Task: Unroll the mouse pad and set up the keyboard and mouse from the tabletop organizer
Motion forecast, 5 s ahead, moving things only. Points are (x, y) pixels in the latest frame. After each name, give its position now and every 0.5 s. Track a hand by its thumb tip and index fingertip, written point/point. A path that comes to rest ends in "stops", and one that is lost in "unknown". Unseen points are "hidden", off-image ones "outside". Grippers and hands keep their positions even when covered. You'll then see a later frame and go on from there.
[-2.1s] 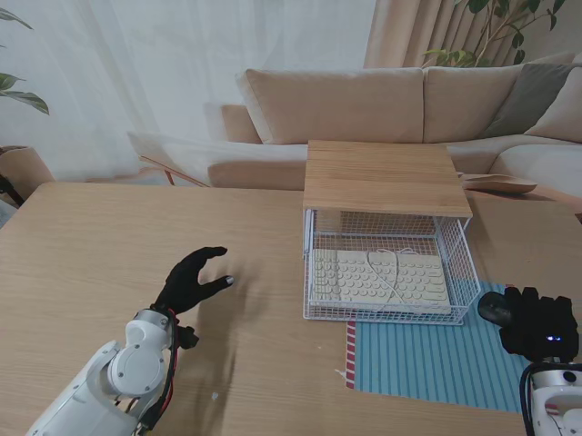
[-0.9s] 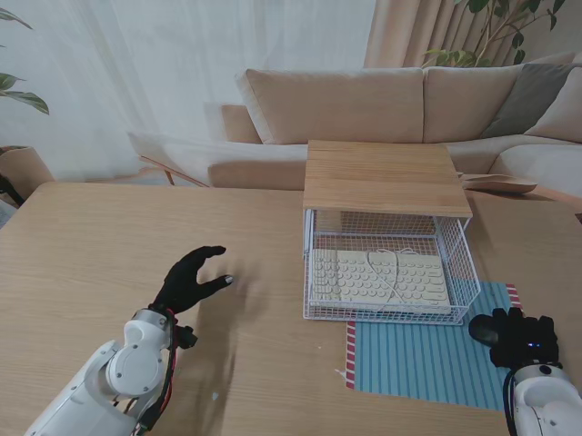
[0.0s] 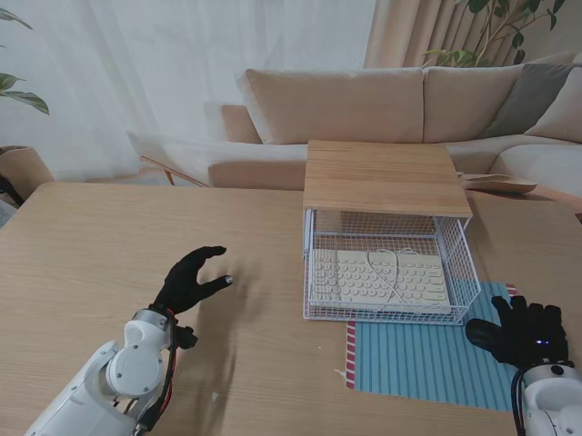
left robot hand: (231, 279)/(226, 249) (233, 280)/(226, 247) (256, 291)/(246, 239) (292, 309)/(296, 246) (305, 313)/(319, 254) (311, 310)/(331, 259) (314, 303)/(338, 263) (316, 299)/(336, 264) stops
right robot hand: (489, 342)/(495, 298) (478, 307)/(473, 259) (410, 277)/(399, 238) (373, 278)/(359, 245) (366, 273)/(355, 245) (361, 268)/(352, 242) (356, 261)/(350, 238) (350, 262)/(347, 241) (346, 264)/(349, 245) (346, 267)/(350, 249) (346, 269)/(351, 253)

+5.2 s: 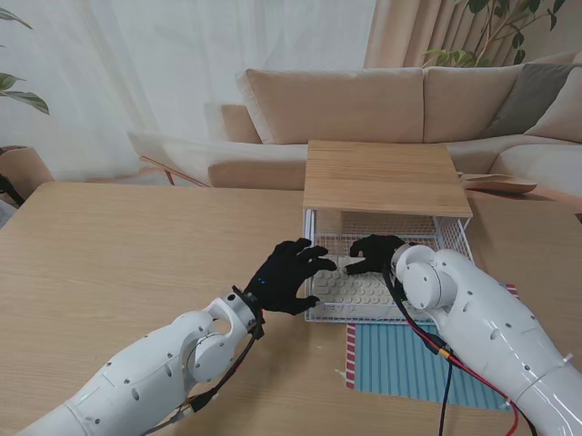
white wired keyboard: (380, 287) (380, 287) (380, 285) (380, 284) (381, 282) (381, 282) (381, 282) (381, 282) (381, 281) (380, 277) (380, 272)
left robot hand: (318, 300)/(336, 268) (321, 298)/(334, 269) (321, 298)/(334, 269) (321, 297)/(334, 266) (319, 296)/(335, 260) (318, 294)/(336, 252) (318, 293)/(337, 248) (318, 293)/(335, 245) (313, 290)/(326, 238) (305, 283)/(312, 229) (299, 273)/(300, 221)
right robot hand: (346, 270)/(352, 254) (345, 268)/(352, 255) (346, 263)/(354, 252) (349, 259)/(355, 249) (352, 261)/(356, 247) (357, 267)/(356, 247) (362, 270)/(356, 247) (364, 273)/(355, 246) (363, 274)/(354, 246) (363, 271)/(355, 242) (366, 266)/(357, 237)

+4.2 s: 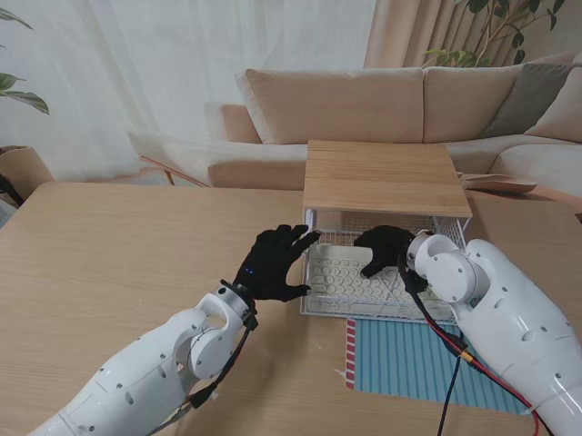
white wired keyboard: (380, 280) (380, 275) (380, 270) (381, 263) (383, 258) (385, 253) (384, 249) (382, 244) (379, 241) (372, 236) (362, 233)
left robot hand: (309, 289)/(319, 233) (303, 278)/(307, 225) (296, 268)/(295, 217) (295, 260)/(291, 211) (307, 262)/(302, 212) (317, 259)/(312, 209) (323, 257)/(316, 204) (324, 260)/(320, 209) (324, 257)/(318, 213) (324, 244)/(315, 210) (317, 237)/(305, 209)
right robot hand: (362, 274)/(354, 245) (364, 269)/(356, 240) (367, 264)/(358, 234) (370, 257)/(362, 228) (372, 253)/(363, 224) (373, 248)/(366, 220) (374, 244)/(366, 217) (370, 240)/(363, 214) (367, 236)/(360, 211) (365, 231)/(358, 203) (357, 228)/(350, 199)

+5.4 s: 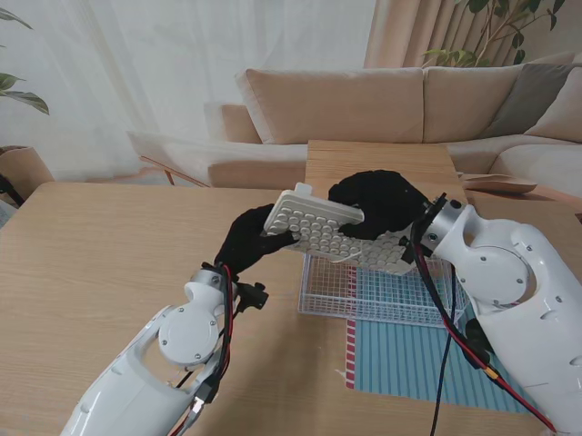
white wired keyboard: (342, 233) (306, 243) (284, 265) (273, 288) (268, 309) (256, 332) (245, 349) (245, 354) (245, 354) (244, 354) (246, 359)
left robot hand: (298, 235)/(285, 208) (263, 252)/(245, 222) (236, 273)/(217, 244) (221, 296)/(202, 268) (211, 316)/(194, 289) (196, 336)/(180, 313) (188, 348)/(174, 332) (190, 350)/(175, 338) (189, 349)/(174, 339) (187, 347)/(172, 340) (181, 356)/(170, 335)
right robot hand: (339, 230)/(329, 198) (306, 241)/(292, 209) (285, 263)/(268, 232) (275, 287)/(257, 256) (269, 305)/(253, 277) (265, 310)/(255, 303) (264, 311)/(256, 314) (270, 314)/(263, 317) (267, 315)/(252, 303) (261, 316)/(236, 285) (267, 307)/(244, 271)

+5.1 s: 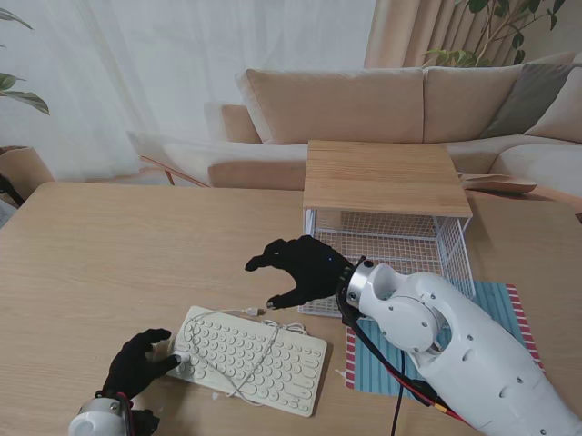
white wire mesh drawer: (383, 272) (383, 272) (383, 272) (383, 272) (383, 272) (383, 272) (382, 270) (383, 258) (381, 241) (380, 227) (379, 220)
left robot hand: (179, 359)/(170, 334) (183, 347)/(168, 305) (208, 305)/(197, 256) (230, 291)/(221, 242) (244, 293)/(238, 246) (244, 292)/(239, 245) (242, 289)/(237, 244) stops
right robot hand: (268, 304)/(246, 268) (276, 297)/(256, 259) (292, 288)/(281, 248) (312, 313)/(306, 277) (329, 346)/(328, 319) (339, 356)/(341, 333) (344, 346)/(345, 325) (345, 328)/(346, 308) (340, 305)/(341, 286) (340, 284)/(340, 266) (338, 272)/(339, 254)

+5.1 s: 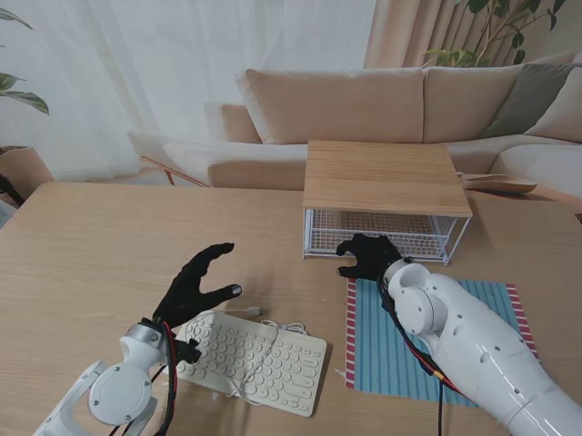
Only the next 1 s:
right robot hand: (337, 271)/(338, 253) (330, 263)/(332, 234) (306, 289)/(306, 253)

